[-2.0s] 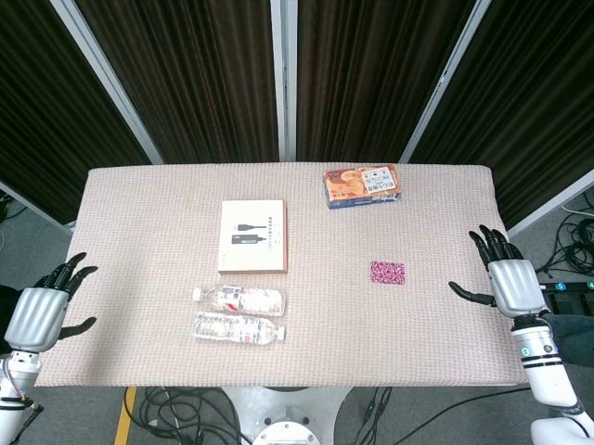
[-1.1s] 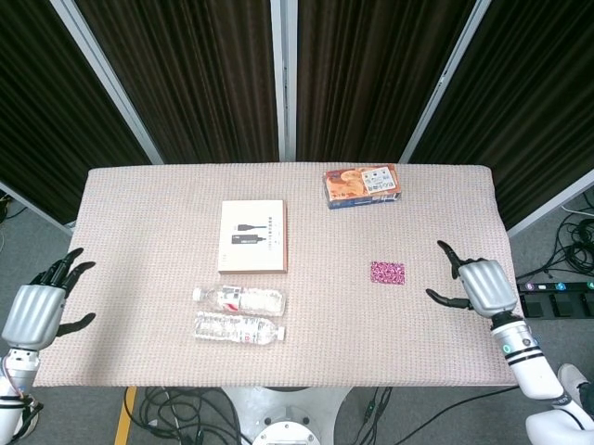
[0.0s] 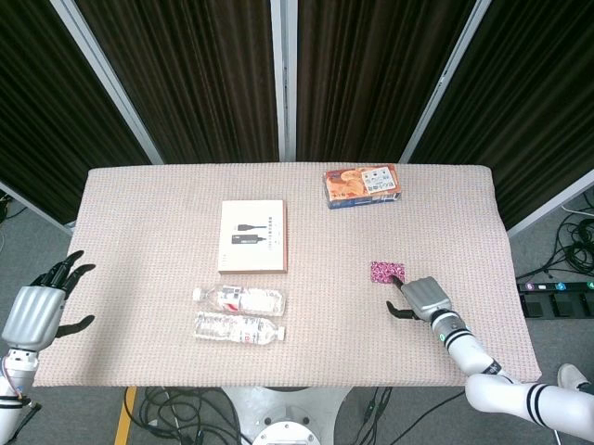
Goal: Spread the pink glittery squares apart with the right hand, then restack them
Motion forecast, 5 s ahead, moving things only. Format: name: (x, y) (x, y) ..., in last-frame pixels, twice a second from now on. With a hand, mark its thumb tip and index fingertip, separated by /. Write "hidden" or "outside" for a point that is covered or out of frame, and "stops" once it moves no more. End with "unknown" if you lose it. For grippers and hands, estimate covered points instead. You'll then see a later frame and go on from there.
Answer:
pink glittery card: (387, 273) (387, 273) (387, 267) (388, 261) (387, 253) (386, 250) (388, 248) stops
pink glittery card: hidden hidden (387, 272) (387, 269) (387, 264) (387, 263) stops
left robot hand: (94, 317)/(95, 266) (92, 315)/(93, 264) (89, 315)/(90, 264) (87, 314)/(87, 263) (84, 312)/(84, 261) (84, 311)/(84, 260) stops
right robot hand: (387, 302)/(391, 276) (385, 302)/(389, 277) (384, 296)/(388, 272) (384, 289)/(389, 265) (382, 280)/(387, 256) (382, 275)/(386, 251) (383, 267)/(388, 245) (381, 270)/(385, 247) (385, 279)/(391, 259) (384, 273)/(391, 253) (382, 269)/(391, 251)

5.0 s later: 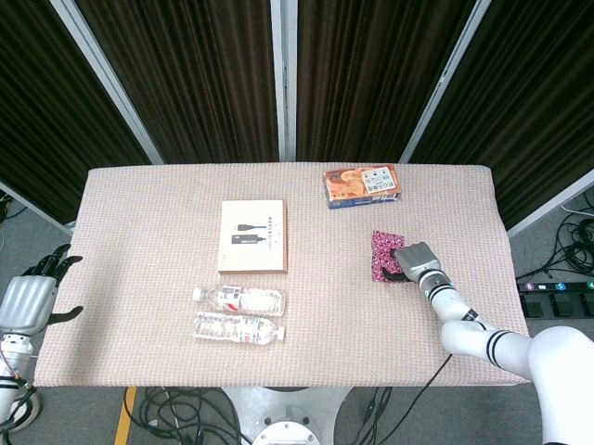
pink glittery card: (388, 259) (388, 259) (388, 259) (402, 263) (419, 266) (425, 267) (425, 267) (425, 267) (425, 267) hidden hidden
right robot hand: (382, 269)/(391, 251) (382, 267)/(388, 246) (375, 276)/(381, 255) (388, 279)/(394, 259) (403, 281)/(410, 262) (410, 279)/(419, 261) (402, 270)/(415, 235) (429, 277)/(435, 236) (437, 283)/(436, 254) (410, 287)/(412, 261) (390, 288)/(399, 263)

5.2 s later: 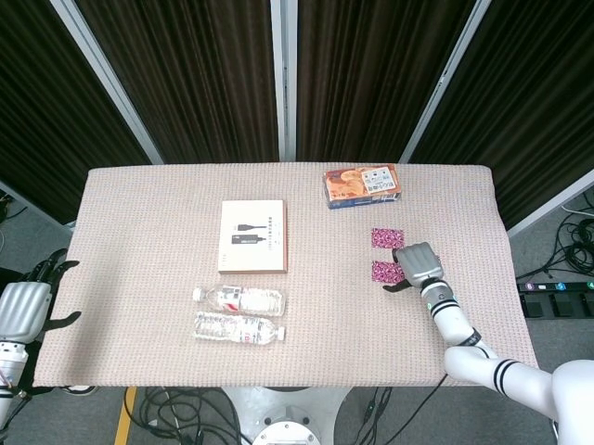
pink glittery card: (388, 273) (388, 273) (388, 273) (388, 273) (388, 273) (388, 273) (389, 273) (390, 273) (390, 274) (391, 265) (392, 253)
right robot hand: (383, 287)/(396, 261) (384, 286)/(394, 257) (387, 287)/(392, 257) (389, 288)/(390, 258) (387, 288)/(388, 259) (397, 287)/(390, 261) (402, 286)/(391, 263) (403, 286)/(392, 263) (403, 285)/(393, 264) (405, 276)/(395, 254) (406, 264)/(397, 242)

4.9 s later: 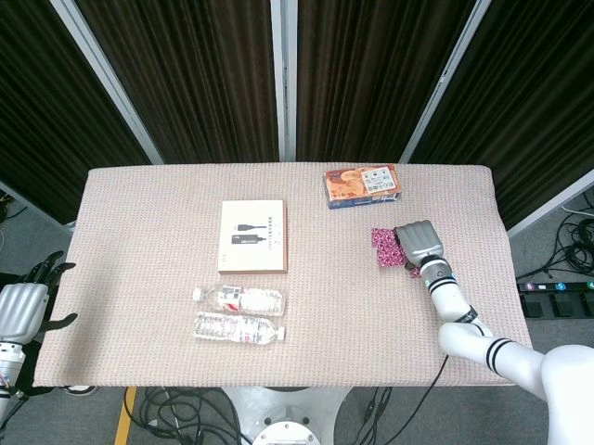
pink glittery card: (393, 255) (388, 238) stops
right robot hand: (407, 266)/(398, 244) (400, 250)/(393, 228) (398, 248)/(390, 227) (398, 249)/(391, 228) (400, 249)/(393, 229) (396, 249)/(392, 227) (393, 248)/(391, 223) (426, 266)/(426, 238) (443, 276)/(440, 247) (436, 280)/(430, 252) (430, 282)/(421, 253)

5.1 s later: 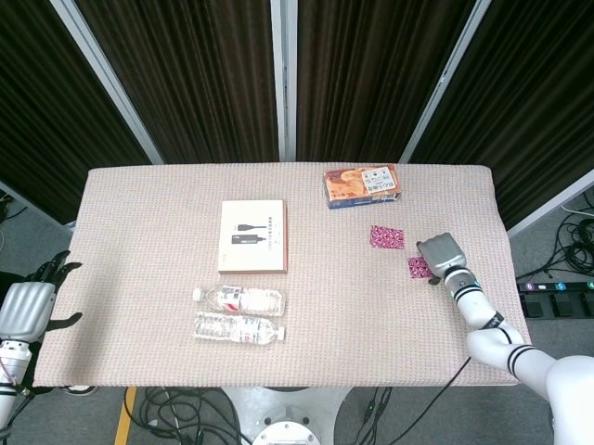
pink glittery card: (425, 267) (425, 267) (425, 267) (426, 268) (427, 269) (419, 258) (401, 241) (389, 234) stops
left robot hand: (82, 313)/(82, 264) (82, 313)/(82, 264) (81, 314)/(81, 264) (80, 314)/(80, 264) (80, 314)/(80, 265) (79, 315)/(79, 265) (76, 316)/(75, 265) (70, 316)/(69, 265) (68, 316)/(66, 266) (66, 317)/(65, 267) (75, 317)/(75, 266)
right robot hand: (429, 282)/(420, 253) (430, 281)/(419, 255) (433, 280)/(420, 257) (434, 280)/(420, 258) (434, 279)/(421, 258) (428, 269)/(417, 247) (409, 252)/(402, 230) (397, 246)/(389, 225) (395, 248)/(388, 226) (390, 247)/(387, 224) (397, 246)/(408, 214)

